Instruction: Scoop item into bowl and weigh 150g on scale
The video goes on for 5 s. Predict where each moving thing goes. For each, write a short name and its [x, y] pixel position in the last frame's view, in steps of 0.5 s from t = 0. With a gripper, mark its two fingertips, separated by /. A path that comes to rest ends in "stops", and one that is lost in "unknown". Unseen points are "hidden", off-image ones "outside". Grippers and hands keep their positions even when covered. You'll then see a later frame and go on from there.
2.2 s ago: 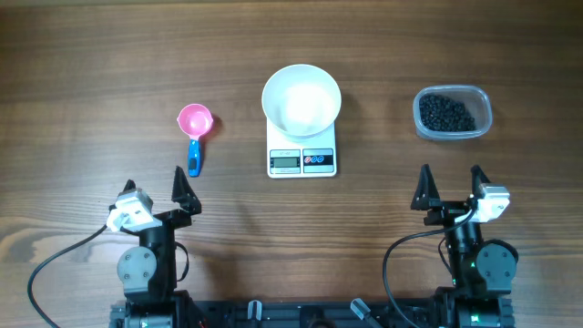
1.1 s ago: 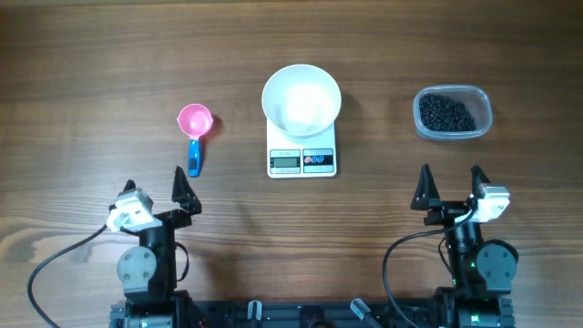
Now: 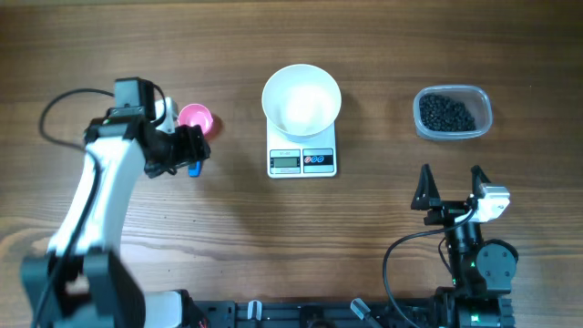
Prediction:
pink scoop with blue handle: [195, 134] [195, 134] [195, 133] [196, 133] [196, 131] [191, 118] [187, 97] [192, 93] [197, 89] [221, 75] [236, 75]
robot's left gripper: [174, 160]/[208, 148] [182, 158]/[207, 151] [191, 152]/[229, 149] [195, 146]/[211, 142] [197, 140]/[206, 138] [198, 141]/[204, 139] [201, 106]/[202, 102] [210, 98]/[209, 92] [210, 97]/[209, 90] [232, 82]/[232, 76] [250, 87]/[249, 80]
robot's right gripper: [426, 166]/[473, 167] [426, 166]/[473, 167] [426, 166]/[473, 167] [426, 166]/[473, 167] [426, 166]/[473, 167] [426, 166]/[473, 167] [426, 166]/[473, 167] [424, 164]/[469, 164] [361, 99]/[381, 98] [243, 108]/[269, 105] [233, 97]/[257, 95]

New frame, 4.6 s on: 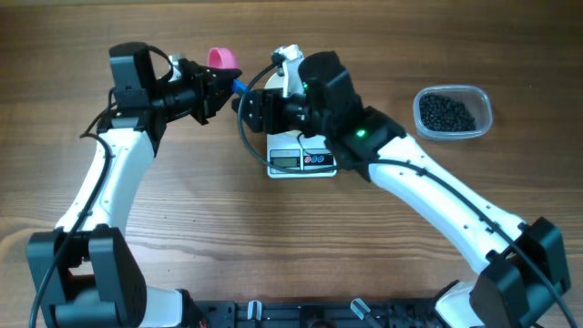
pink scoop with blue handle: [228, 70] [239, 77] [249, 79] [250, 79] [250, 80] [373, 69] [476, 73] [484, 88] [475, 100] [471, 104] [467, 108]
robot's left gripper: [240, 81]/[239, 75] [250, 87]/[249, 81] [258, 91]/[257, 84] [258, 91]/[258, 84] [259, 97]/[258, 74] [255, 89]/[262, 59] [236, 89]/[255, 66] [200, 113]/[231, 88] stops
robot's right gripper: [233, 104]/[256, 101] [234, 96]/[261, 94] [245, 96]/[257, 96] [249, 93]/[257, 92] [252, 93]/[253, 93] [363, 67]/[364, 67] [490, 92]/[491, 92] [518, 80]/[519, 80] [482, 96]/[483, 95] [472, 101]/[473, 101] [462, 104]/[477, 104]

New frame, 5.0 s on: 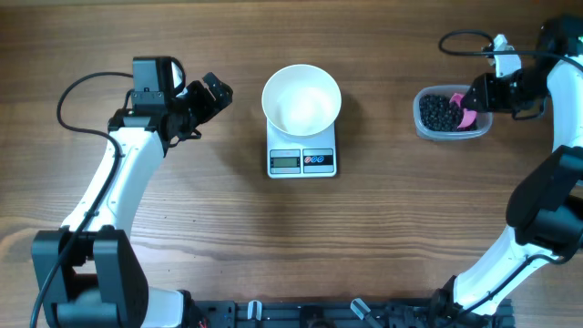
robot's left gripper: [200, 114]/[230, 90] [200, 114]/[230, 90] [200, 114]/[230, 90] [200, 114]/[230, 90] [200, 114]/[230, 90] [200, 114]/[230, 90] [200, 114]/[230, 90] [201, 116]/[234, 95] [243, 139]/[286, 145] [321, 198]/[352, 231] [308, 173]/[330, 210]
robot's right gripper: [462, 104]/[477, 104] [468, 110]/[483, 111] [475, 105]/[475, 105] [475, 97]/[476, 97] [459, 97]/[469, 97] [466, 103]/[476, 103] [472, 101]/[473, 101] [451, 101]/[493, 99] [460, 60]/[505, 55] stops

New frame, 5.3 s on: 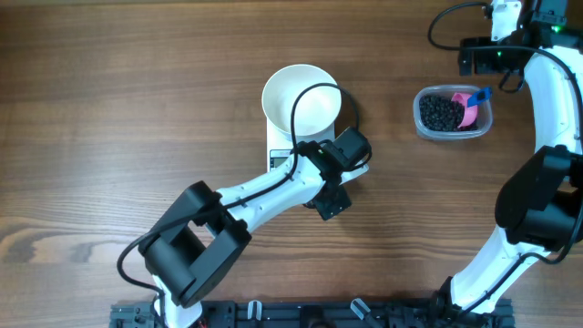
robot's left gripper: [311, 168]/[332, 204] [314, 165]/[334, 202] [310, 166]/[329, 202] [310, 165]/[329, 201] [309, 162]/[328, 199] [310, 158]/[329, 195] [326, 173]/[354, 210] [191, 156]/[239, 152] [190, 159]/[237, 155] [190, 151]/[238, 147] [190, 151]/[238, 147]

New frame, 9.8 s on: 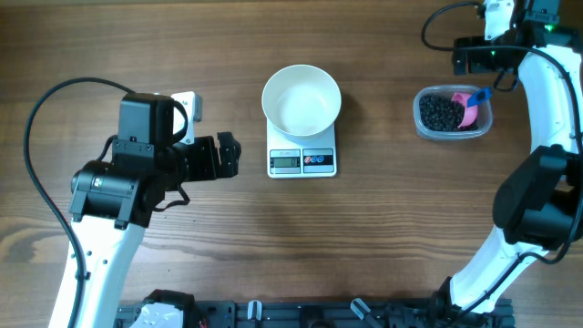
robot's left gripper: [190, 151]/[238, 147] [190, 151]/[238, 147] [190, 151]/[238, 147] [200, 126]/[249, 123] [258, 184]/[306, 180] [260, 175]/[307, 175] [269, 174]/[315, 175] [262, 168]/[307, 169] [263, 164]/[308, 165] [261, 171]/[307, 172] [260, 171]/[306, 171]

